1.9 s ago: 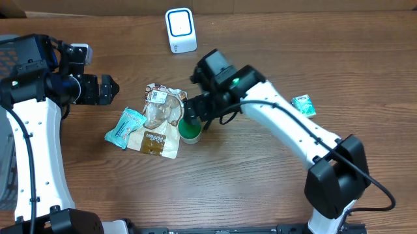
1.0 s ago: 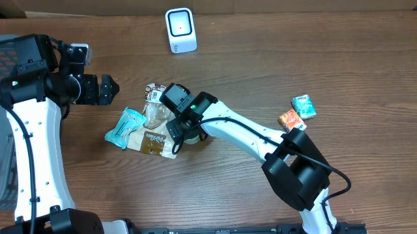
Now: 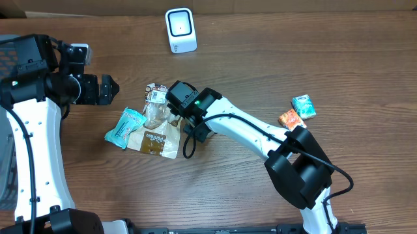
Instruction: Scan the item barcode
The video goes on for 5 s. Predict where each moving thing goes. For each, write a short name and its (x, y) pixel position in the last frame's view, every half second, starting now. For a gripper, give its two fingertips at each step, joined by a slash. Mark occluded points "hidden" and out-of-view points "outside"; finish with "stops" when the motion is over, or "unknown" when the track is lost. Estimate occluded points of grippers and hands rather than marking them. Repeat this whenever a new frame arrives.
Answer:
white jar with green lid: (205, 127) (206, 129) (205, 128) (205, 128) (205, 127) (205, 127) (205, 128) (206, 129) (206, 129) (209, 126) (213, 124)
robot's right gripper: (199, 133)/(209, 116) (195, 126)/(217, 103) (218, 93)/(246, 92) (204, 103)/(229, 107) (192, 111)/(218, 112) (195, 122)/(221, 120) (197, 127)/(224, 123) (194, 124)/(219, 120) (194, 124)/(219, 120) (200, 125)/(218, 121) (203, 125)/(218, 114)

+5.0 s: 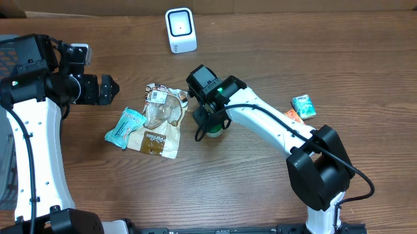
robot's right gripper: (203, 125)/(218, 114) (209, 129)/(215, 109) (210, 131)/(213, 103) (198, 118)/(219, 96) (196, 109)/(227, 106) (205, 116)/(231, 118) (210, 117)/(228, 119) (210, 119)/(227, 114) (211, 130)/(218, 114) (212, 146)/(211, 120) (203, 128)/(219, 103)

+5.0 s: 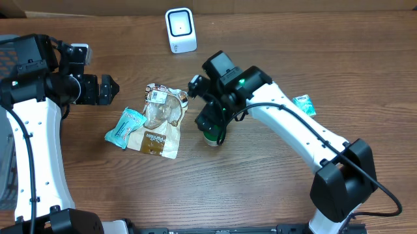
white jar with green lid: (214, 132) (214, 132) (214, 132) (212, 132) (209, 133) (204, 131) (201, 129) stops
robot's right gripper: (203, 128)/(219, 103) (231, 113)/(242, 109) (241, 121)/(250, 121) (236, 131)/(244, 131) (224, 142)/(231, 141) (211, 140)/(219, 139) (208, 127)/(231, 115) (203, 129)/(220, 104) (196, 137)/(210, 111) (197, 141)/(210, 116) (198, 137)/(207, 119)

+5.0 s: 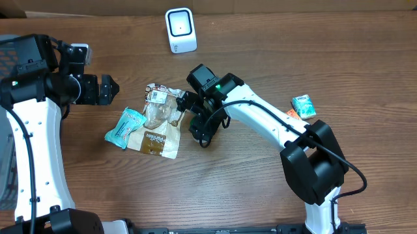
white jar with green lid: (201, 129) (201, 131) (216, 103) (230, 74) (237, 61) (215, 57) hidden (185, 5) (185, 12) (185, 24) (186, 42)
robot's right gripper: (198, 137)/(207, 119) (198, 136)/(208, 123) (195, 110)/(206, 102) (240, 60)/(242, 66) (245, 57)/(247, 64) (212, 63)/(227, 58) (190, 25)/(204, 9) (182, 14)/outside (182, 25)/(192, 10) (184, 28)/(191, 13) (180, 31)/(188, 16)

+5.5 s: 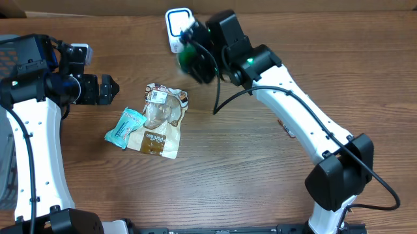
white jar with green lid: (188, 59) (239, 89) (276, 95) stops
beige and brown snack pouch: (158, 121) (158, 121) (158, 121) (158, 121) (158, 121) (158, 121) (158, 121) (157, 122) (157, 123) (173, 121) (192, 118)
robot's left gripper: (77, 88)/(112, 89) (77, 88)/(112, 89) (77, 88)/(112, 89) (77, 88)/(112, 89) (77, 88)/(112, 89) (77, 88)/(112, 89) (77, 88)/(112, 89) (98, 86)/(128, 84) (131, 92)/(132, 92) (138, 92)/(138, 92) (183, 112)/(184, 112)
robot's right gripper: (186, 68)/(198, 53) (236, 109)/(251, 100) (270, 94)/(286, 90) (266, 101)/(294, 95) (250, 62)/(277, 64) (196, 95)/(217, 97) (188, 103)/(201, 106) (185, 107)/(197, 109) (176, 114)/(183, 116) (190, 118)/(190, 118) (212, 113)/(212, 113)

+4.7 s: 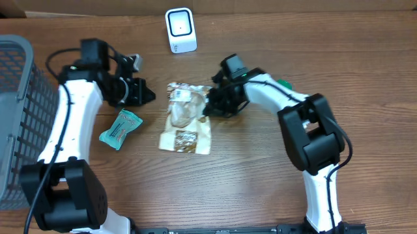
robot's left gripper: (150, 98)/(150, 98) (188, 112)/(188, 112) (182, 117)/(182, 117) (179, 119)/(179, 119) (179, 119)/(179, 119) (178, 120)/(178, 120) (178, 120)/(178, 120) (179, 120)/(179, 120) stops
robot's right gripper: (205, 114)/(205, 114) (212, 113)/(212, 113) (208, 112)/(214, 113) (216, 109)/(228, 114) (199, 120)/(208, 126) (200, 122)/(202, 123) (199, 115)/(202, 116) (218, 125)/(233, 130) (218, 126)/(235, 133) (212, 127)/(227, 137) (212, 127)/(227, 137)

